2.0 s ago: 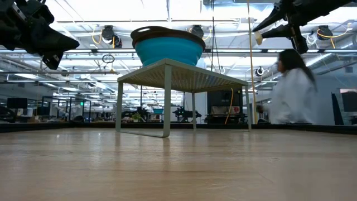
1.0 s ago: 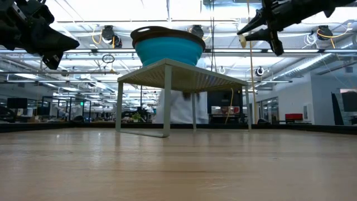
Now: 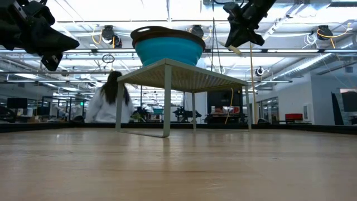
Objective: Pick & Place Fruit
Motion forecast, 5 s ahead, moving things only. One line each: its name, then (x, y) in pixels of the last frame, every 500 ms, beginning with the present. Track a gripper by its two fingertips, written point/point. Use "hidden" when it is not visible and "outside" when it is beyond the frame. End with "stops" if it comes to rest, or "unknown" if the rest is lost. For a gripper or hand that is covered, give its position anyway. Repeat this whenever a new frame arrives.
knife with cream handle: (230, 49) (228, 60) (222, 65) (221, 68) (221, 71) (220, 74) (219, 76) hidden hidden hidden hidden
robot's right gripper: (227, 46)/(229, 49) (224, 58)/(226, 60) (221, 66)/(224, 68) (220, 65)/(222, 67) (216, 72)/(218, 73) (215, 73)/(218, 75) (214, 79)/(217, 81) (211, 78)/(215, 81) (212, 74)/(216, 76) (219, 52)/(221, 54) (229, 28)/(229, 28)

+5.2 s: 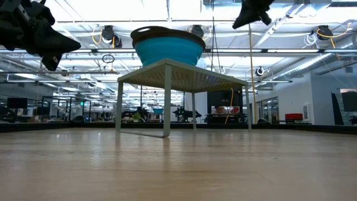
robot's right gripper: (233, 26)/(233, 26) (246, 33)/(246, 33) (260, 34)/(260, 34) (270, 46)/(270, 46) (269, 55)/(269, 55) (275, 57)/(275, 57) (278, 66)/(278, 66) stops

